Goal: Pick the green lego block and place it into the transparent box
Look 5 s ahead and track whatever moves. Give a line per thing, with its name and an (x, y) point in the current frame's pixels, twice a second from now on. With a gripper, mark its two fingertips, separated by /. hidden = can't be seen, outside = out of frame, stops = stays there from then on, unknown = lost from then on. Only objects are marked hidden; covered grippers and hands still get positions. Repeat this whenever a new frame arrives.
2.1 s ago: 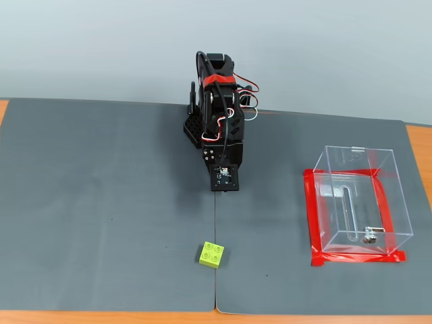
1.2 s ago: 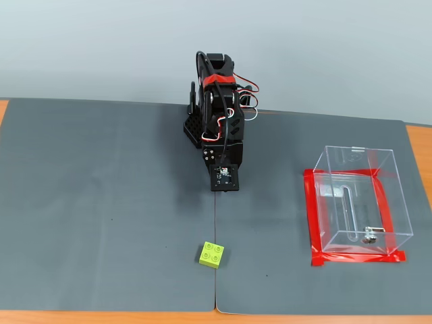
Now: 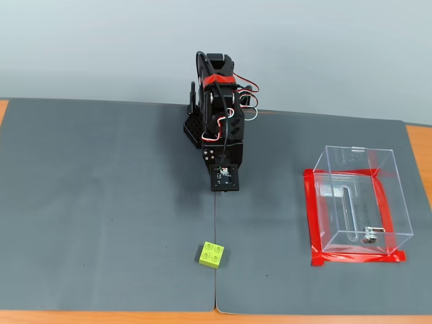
gripper: (218, 192)/(218, 192) (218, 192)/(218, 192) (222, 192)/(222, 192) (225, 215)/(225, 215) (223, 227)/(223, 228) (224, 230)/(223, 253) (226, 238)/(226, 261) (226, 245)/(226, 270) (225, 250)/(225, 275) (225, 255)/(225, 280) (224, 254)/(224, 279)

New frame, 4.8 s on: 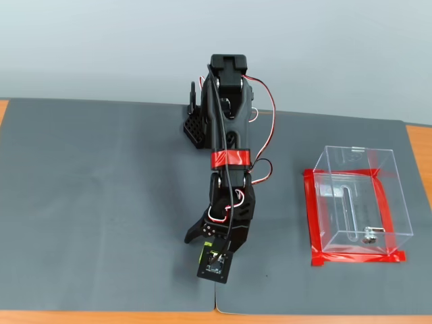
green lego block: (211, 254) (211, 254) (212, 253) (218, 252) (229, 247) (289, 224) (354, 198) (376, 182) (373, 202) (369, 219) (369, 219)
gripper: (224, 254)/(224, 279) (224, 254)/(224, 279) (223, 254)/(223, 268) (223, 256)/(222, 266) (232, 253)/(235, 260) (287, 233)/(295, 236) (358, 199)/(370, 199) (375, 178)/(387, 178) (374, 177)/(396, 176) (377, 181)/(397, 180) (337, 188)/(341, 188)

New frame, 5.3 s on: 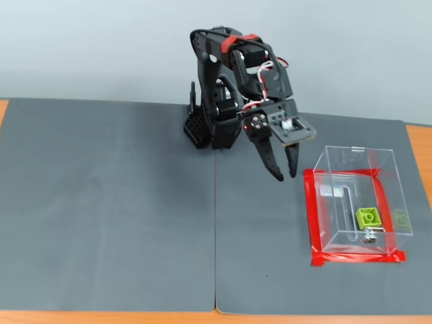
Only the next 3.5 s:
gripper: (287, 184)/(289, 184) (227, 181)/(229, 180) (217, 197)/(218, 197) (215, 205)/(215, 207) (214, 195)/(214, 197) stops

